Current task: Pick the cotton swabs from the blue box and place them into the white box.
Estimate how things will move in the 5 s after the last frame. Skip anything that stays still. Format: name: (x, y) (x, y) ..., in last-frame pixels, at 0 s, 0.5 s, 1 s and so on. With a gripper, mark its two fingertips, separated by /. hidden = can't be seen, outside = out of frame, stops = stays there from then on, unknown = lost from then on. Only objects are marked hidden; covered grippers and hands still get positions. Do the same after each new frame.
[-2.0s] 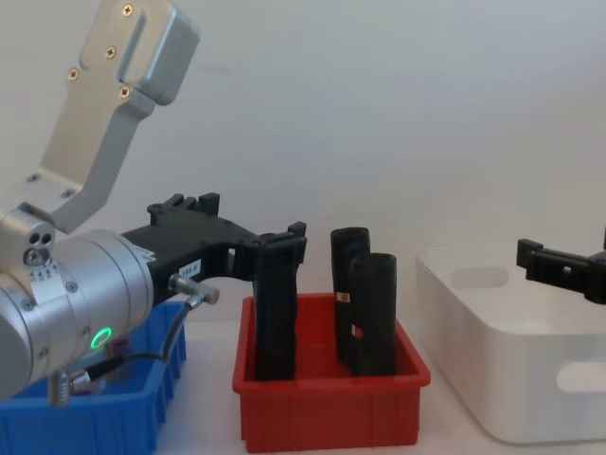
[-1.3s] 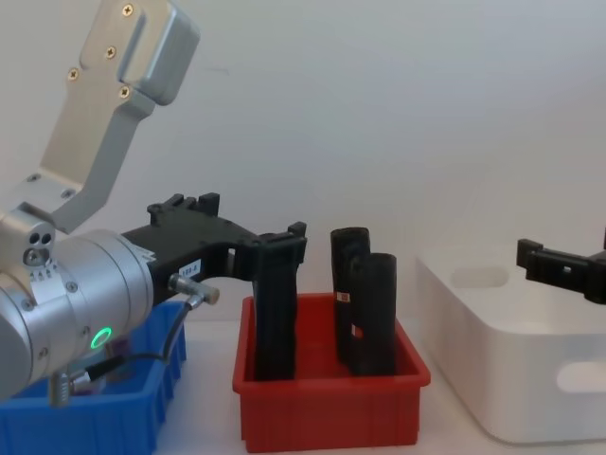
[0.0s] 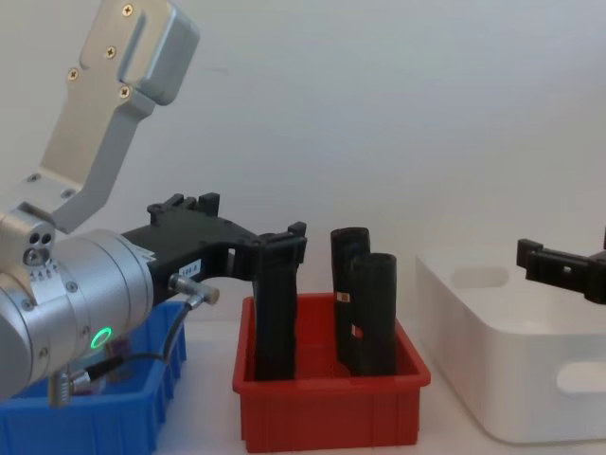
cotton swab jar with blue lid: (80, 381) (80, 381) (80, 381) (80, 381) (80, 381) (80, 381) (80, 381) (77, 379) (82, 356) (106, 299) (159, 251)
left gripper: (299, 241)/(210, 208) (280, 242)/(192, 212) (244, 245)/(159, 220) (207, 256)/(124, 236) (162, 296)/(83, 283) (121, 333)/(46, 321) (106, 349)/(35, 342) (104, 353)/(59, 347) (108, 327)/(67, 322) (136, 267)/(90, 261) (191, 214)/(144, 207)

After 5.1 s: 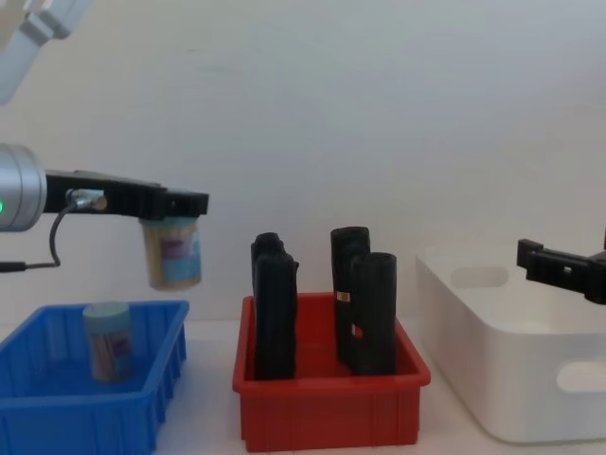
cotton swab jar with blue lid: (171, 242) (242, 217) (292, 201) (312, 193) (319, 189) (320, 189) (320, 189) (320, 189) (316, 189) (303, 187) (323, 190)
left gripper: (204, 204)/(156, 197) (273, 171)/(223, 166) (322, 147)/(270, 144) (341, 137)/(289, 136) (349, 133)/(297, 133) (351, 132)/(298, 132) (351, 132)/(298, 132) (351, 132)/(298, 132) (351, 132)/(298, 132) (356, 131)/(295, 134) (359, 131)/(294, 135)
right gripper: (524, 253)/(604, 240) (524, 253)/(604, 240) (522, 253)/(604, 239) (492, 249)/(575, 231) (435, 239)/(516, 216) (352, 218)/(429, 196) (309, 211)/(383, 192) (284, 225)/(352, 208) (267, 226)/(317, 212) (259, 219)/(301, 209) (279, 222)/(322, 210)

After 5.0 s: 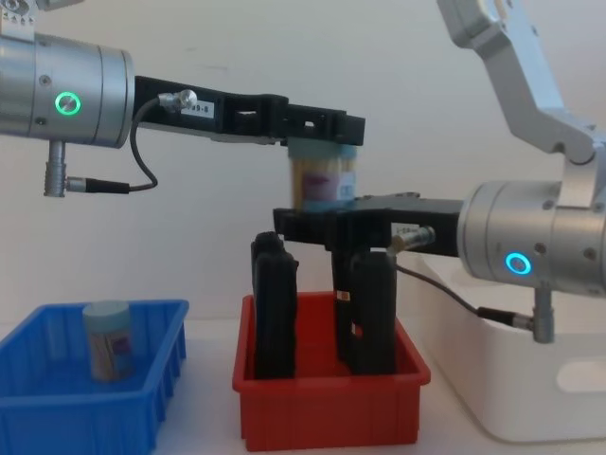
cotton swab jar with blue lid: (323, 190) (395, 198) (468, 207) (541, 215) (521, 249) (541, 354) (568, 366) (590, 377) stops
left gripper: (359, 131)/(294, 135) (359, 131)/(294, 135) (359, 131)/(294, 135) (359, 131)/(294, 135) (359, 131)/(294, 135) (359, 131)/(294, 135) (359, 131)/(294, 135) (359, 131)/(294, 135) (357, 138)/(292, 139) (346, 175)/(277, 163) (331, 209)/(258, 188)
right gripper: (279, 222)/(322, 210) (353, 229)/(397, 220) (427, 237)/(473, 229) (501, 245)/(548, 238) (486, 278)/(531, 269) (474, 287)/(533, 275) (475, 259)/(539, 248) (477, 229)/(546, 218) (486, 201)/(559, 188) (498, 215)/(574, 203) (510, 233)/(591, 220)

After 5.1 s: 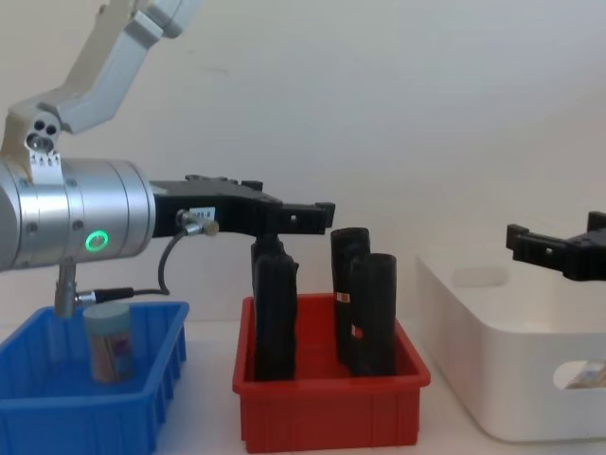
black roll with red label: (373, 315) (373, 315) (373, 315) (373, 315) (373, 315) (373, 315) (373, 315) (373, 315) (372, 315) (365, 305) (365, 256)
left gripper: (328, 216)/(254, 193) (313, 229)/(232, 200) (301, 240)/(214, 206) stops
right gripper: (512, 237)/(595, 224) (519, 246)/(601, 233) (524, 253)/(604, 240) (523, 253)/(604, 240) (510, 256)/(593, 241) (467, 264)/(545, 245) (408, 273)/(475, 250) (355, 283)/(417, 260) (336, 294)/(389, 275) (333, 282)/(371, 269) (336, 214)/(375, 206)

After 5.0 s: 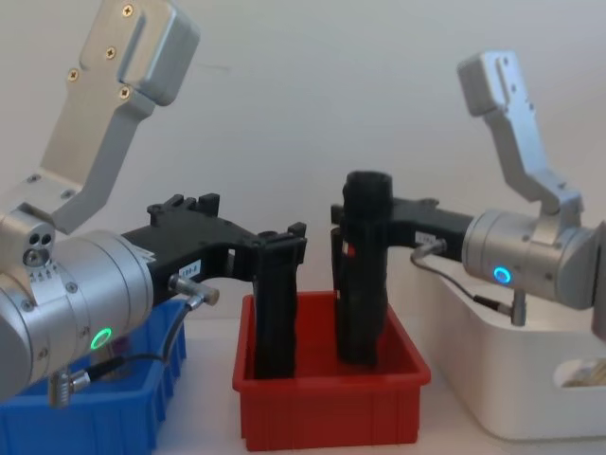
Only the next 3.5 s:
black roll with red label: (365, 256) (401, 209) (461, 199) (501, 225) (522, 265) (536, 298) (551, 330) (562, 355)
right gripper: (336, 214)/(375, 206) (374, 164)/(415, 157) (432, 153)/(476, 146) (469, 175)/(515, 167) (488, 207)/(535, 199) (485, 204)/(541, 194) (483, 201)/(547, 190) (481, 199)/(552, 186)

